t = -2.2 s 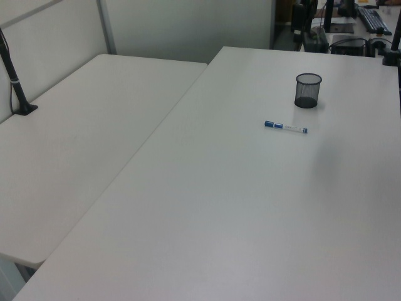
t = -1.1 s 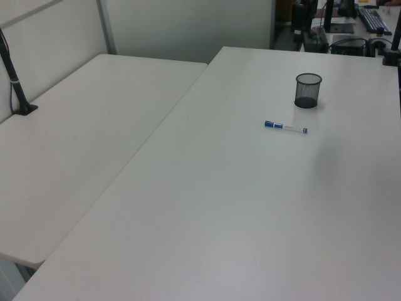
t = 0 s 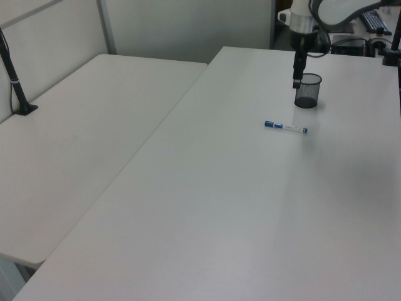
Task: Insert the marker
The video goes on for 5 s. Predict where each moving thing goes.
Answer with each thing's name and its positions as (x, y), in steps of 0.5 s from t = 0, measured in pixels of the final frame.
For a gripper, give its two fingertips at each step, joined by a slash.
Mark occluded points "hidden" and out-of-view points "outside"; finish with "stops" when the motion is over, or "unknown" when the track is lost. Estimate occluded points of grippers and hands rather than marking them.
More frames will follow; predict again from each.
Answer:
blue and white marker: (286, 127) (286, 127) (286, 127) (286, 126) (293, 93) (302, 50) (321, 43) stops
gripper: (300, 74)/(297, 89) (287, 101)/(281, 115) (278, 115)/(274, 123) (277, 122)/(274, 126) (268, 100)/(266, 102) (290, 44)/(288, 46) (311, 37)/(310, 39) stops

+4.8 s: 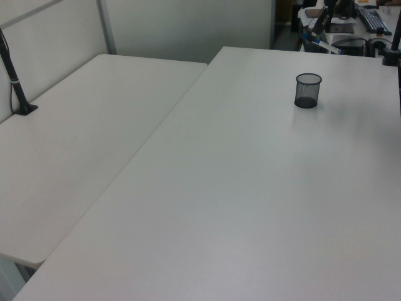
blue and white marker: (321, 43) (321, 43) (321, 44) (319, 48) (311, 52) (302, 59) (302, 68) (299, 70) (302, 78) (305, 87) (305, 87)
gripper: (312, 38)/(311, 40) (312, 38)/(311, 40) (312, 38)/(311, 40) (310, 43)/(309, 45) (302, 46)/(301, 48) (292, 52)/(291, 54) (293, 63)/(292, 65) (290, 64)/(289, 67) (295, 61)/(291, 67) (297, 46)/(290, 55) (315, 25)/(311, 28)

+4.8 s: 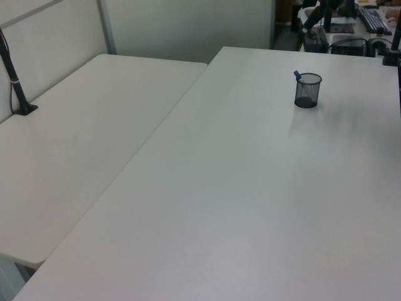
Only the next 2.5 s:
gripper: (307, 32)/(301, 38) (327, 18)/(323, 19) (328, 13)/(321, 18) (317, 23)/(307, 34) (308, 30)/(299, 43) (307, 33)/(297, 44)

